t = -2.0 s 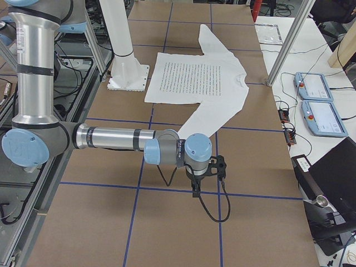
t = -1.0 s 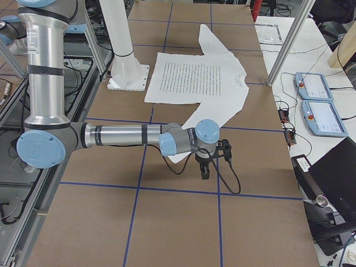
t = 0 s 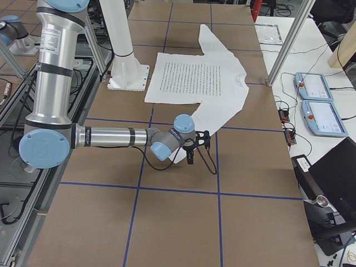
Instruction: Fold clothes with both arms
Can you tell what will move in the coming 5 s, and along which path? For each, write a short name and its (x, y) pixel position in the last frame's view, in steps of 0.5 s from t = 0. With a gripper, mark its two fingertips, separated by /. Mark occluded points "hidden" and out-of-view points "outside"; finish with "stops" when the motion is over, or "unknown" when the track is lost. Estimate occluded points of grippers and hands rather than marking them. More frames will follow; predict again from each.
white long-sleeved printed shirt: (202, 86) (202, 86) (202, 86) (202, 86) (202, 85) (202, 85) (202, 84) (202, 82) (202, 80) (201, 79) (200, 77)
robot's right gripper: (191, 146)/(191, 161) (180, 149)/(180, 164) (174, 153)/(175, 168) (175, 154)/(175, 166) (174, 157)/(174, 164) (174, 155)/(174, 156) (178, 141)/(178, 141) (196, 102)/(196, 102) (212, 62)/(212, 63) (211, 42)/(211, 42) (207, 50)/(207, 51)

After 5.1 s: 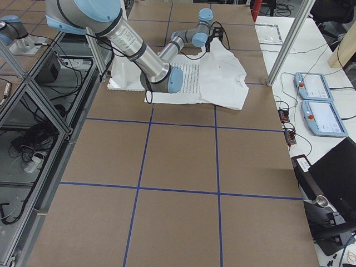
robot's left gripper: outside outside outside outside outside/(205, 2) (204, 9)/(204, 13) (201, 19)/(203, 23) (201, 21)/(203, 25) (200, 24)/(202, 28) stops
robot's right gripper: (208, 52)/(208, 52) (213, 56)/(213, 56) (209, 50)/(209, 53) (208, 47)/(208, 56) (212, 51)/(212, 61) (213, 66)/(214, 75) (210, 79)/(212, 89) stops

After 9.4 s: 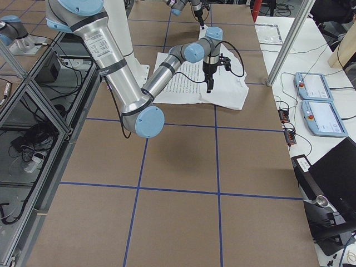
robot's left gripper: (200, 25)/(202, 29) (201, 27)/(202, 29) (202, 27)/(202, 29) (201, 26)/(202, 28) (201, 27)/(202, 28) (201, 27)/(201, 27) (202, 25)/(203, 25) (207, 40)/(207, 40) (213, 46)/(213, 46) (210, 50)/(210, 50) (206, 63)/(207, 63)
robot's right gripper: (206, 83)/(208, 93) (206, 83)/(208, 93) (206, 83)/(208, 94) (206, 84)/(208, 94) (206, 83)/(208, 93) (206, 84)/(208, 94) (206, 86)/(208, 96) (206, 101)/(209, 112) (206, 112)/(210, 124) (205, 115)/(208, 128) (205, 117)/(208, 129)

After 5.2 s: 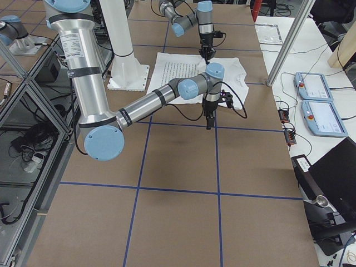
robot's left gripper: (207, 67)/(208, 67) (204, 74)/(204, 74) (197, 81)/(199, 81) (194, 78)/(201, 80) (194, 68)/(200, 71) (188, 51)/(190, 55) (184, 41)/(184, 45) (182, 39)/(183, 43) stops
robot's right gripper: (205, 117)/(208, 129) (206, 116)/(209, 129) (206, 115)/(209, 127) (207, 112)/(210, 124) (204, 99)/(206, 111) (187, 86)/(186, 97) (168, 87)/(165, 97) (153, 92)/(150, 102) (149, 95)/(146, 105) (147, 97)/(145, 105) (146, 98)/(144, 104)

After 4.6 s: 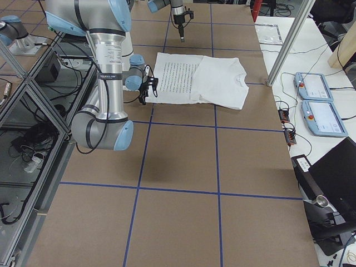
robot's right gripper: (147, 97)/(144, 105) (146, 98)/(144, 104) (147, 98)/(145, 103) (150, 98)/(148, 104) (150, 98)/(148, 104) (150, 97)/(148, 103) (150, 97)/(148, 103) (150, 98)/(148, 103) (148, 99)/(147, 102) (148, 100)/(148, 100) (151, 97)/(150, 97)

